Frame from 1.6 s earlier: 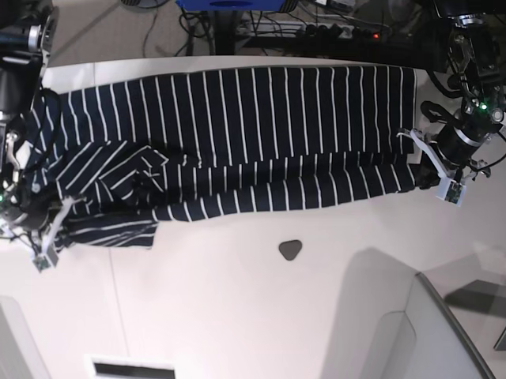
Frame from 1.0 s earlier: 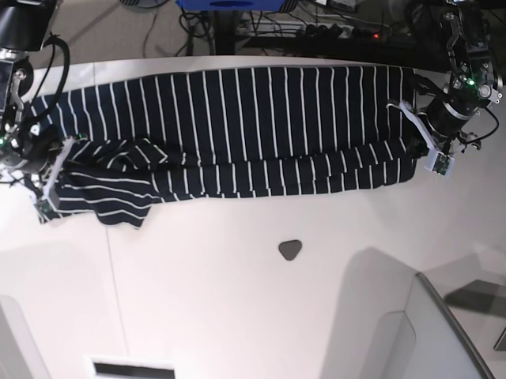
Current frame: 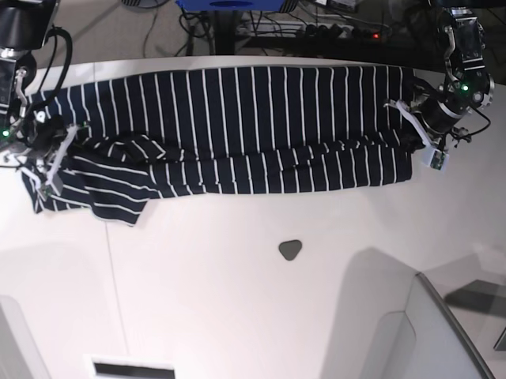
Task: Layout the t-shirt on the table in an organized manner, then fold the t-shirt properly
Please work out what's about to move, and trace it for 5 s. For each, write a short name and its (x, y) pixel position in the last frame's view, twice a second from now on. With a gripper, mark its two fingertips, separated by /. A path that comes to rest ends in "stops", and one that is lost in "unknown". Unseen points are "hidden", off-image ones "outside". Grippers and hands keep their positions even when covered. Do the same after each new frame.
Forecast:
robot's left gripper: (404, 147)/(403, 146) (405, 135)/(404, 135) (404, 143)/(403, 143) (402, 141)/(401, 141) (402, 141)/(402, 140) (402, 141)/(402, 140) (403, 141)/(402, 141) (403, 141)/(402, 141) (404, 146)/(403, 146) (405, 147)/(404, 147) (418, 151)/(396, 142)
robot's right gripper: (77, 157)/(76, 158) (77, 158)/(76, 158) (78, 156)/(71, 158) (99, 204)/(71, 216) (118, 221)/(98, 227) (107, 219)/(106, 220) (84, 176)/(83, 176) (100, 141)/(98, 141) (120, 133)/(118, 134) (112, 130)/(91, 139) (90, 153)/(68, 161)

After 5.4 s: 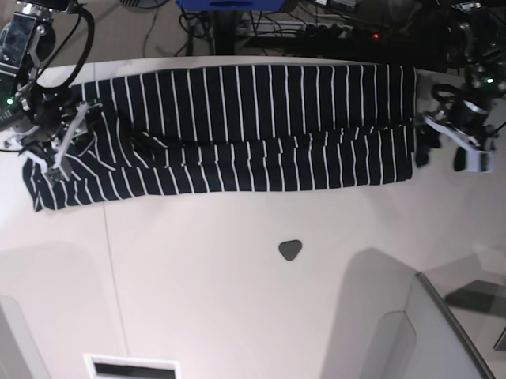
navy striped t-shirt: (220, 132) (220, 132) (220, 132) (220, 132) (240, 133) (240, 137) (206, 136) (198, 136) stops
robot's left gripper: (452, 165)/(419, 163) (439, 128)/(415, 133) (406, 139)/(383, 144) (394, 135)/(393, 136) (407, 140)/(405, 140) (406, 158)/(404, 158) (300, 153)/(298, 152) (234, 147)/(232, 147) (226, 151)/(224, 151) (200, 153)/(160, 128) (235, 167)/(219, 157)
robot's right gripper: (94, 140)/(74, 148) (99, 141)/(78, 150) (99, 142)/(79, 150) (99, 142)/(78, 150) (99, 142)/(78, 150) (96, 162)/(75, 170) (97, 163)/(76, 171) (92, 153)/(72, 161) stops

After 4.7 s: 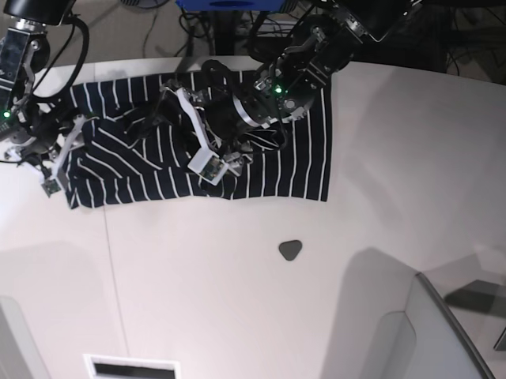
robot's left gripper: (185, 163)/(146, 133) (288, 179)/(287, 178) (285, 175)/(284, 175) (232, 122)/(231, 122) (226, 127)/(226, 127) (364, 117)/(363, 117) (372, 120)/(371, 120) (371, 115)/(371, 115) (375, 120)/(374, 120) (375, 130)/(374, 130) (382, 128)/(382, 128)
robot's right gripper: (92, 153)/(72, 161) (93, 153)/(73, 160) (102, 152)/(82, 160) (101, 152)/(81, 160) (102, 157)/(82, 167) (213, 182)/(197, 201) (226, 181)/(225, 182) (215, 176)/(214, 177) (171, 235)/(170, 236) (70, 205)/(34, 208) (66, 174)/(40, 165)

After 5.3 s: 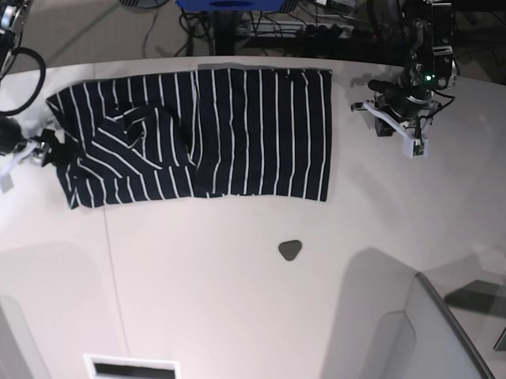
navy striped t-shirt: (196, 135) (196, 135) (194, 136) (194, 136) (194, 135) (190, 137) (191, 138) (195, 133) (201, 131) (207, 131) (211, 131)
robot's left gripper: (379, 130)/(378, 130) (343, 158)/(343, 158) (323, 180)/(322, 179) (321, 183)/(320, 183) (326, 164)/(326, 163) (295, 159)/(294, 159) (270, 150)/(269, 149) (249, 142)/(249, 142) (263, 150)/(262, 149) stops
robot's right gripper: (71, 161)/(46, 153) (102, 156)/(75, 152) (106, 145)/(78, 143) (124, 146)/(96, 146) (111, 139)/(110, 139) (123, 138)/(121, 139) (147, 156)/(145, 158) (179, 155)/(177, 156) (198, 143)/(196, 144) (212, 140)/(210, 141) (227, 135)/(225, 136)

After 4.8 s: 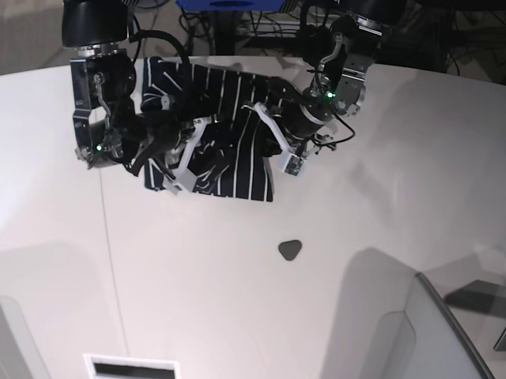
robot's left gripper: (261, 150)/(261, 150) (263, 151)/(262, 151) (342, 170)/(342, 170) (421, 124)/(420, 124) (427, 113)/(426, 113) (421, 108)/(420, 108) (383, 111)/(383, 111) (249, 173)/(249, 173) (245, 159)/(245, 159) (247, 161)/(246, 161) (281, 173)/(281, 173)
robot's right gripper: (220, 128)/(218, 129) (242, 143)/(224, 146) (251, 139)/(221, 146) (290, 132)/(259, 146) (287, 132)/(253, 151) (218, 166)/(216, 166) (185, 179)/(184, 179) (172, 192)/(172, 192) (151, 185)/(150, 185) (147, 197)/(147, 197) (98, 175)/(97, 175)

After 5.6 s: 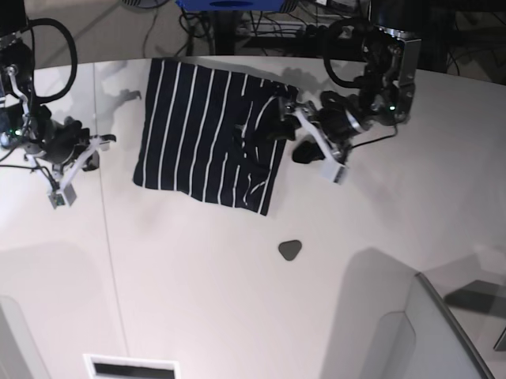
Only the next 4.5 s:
navy striped t-shirt: (212, 134) (203, 137) (202, 137) (201, 142) (200, 147) (195, 148) (194, 147) (192, 144) (188, 138) (188, 137)
robot's left gripper: (289, 156)/(254, 140) (270, 155)/(241, 148) (262, 148)/(261, 148) (258, 165)/(257, 164) (248, 184)/(247, 183) (233, 188)/(233, 186) (230, 191)/(230, 190) (221, 194)/(222, 193) (206, 192)/(206, 191) (203, 195)/(203, 193)
robot's right gripper: (103, 167)/(102, 167) (102, 161)/(102, 161) (102, 159)/(102, 159) (102, 153)/(102, 153) (85, 153)/(85, 153) (70, 151)/(70, 151) (66, 127)/(66, 127) (106, 149)/(106, 149) (127, 139)/(126, 139) (139, 129)/(139, 129)

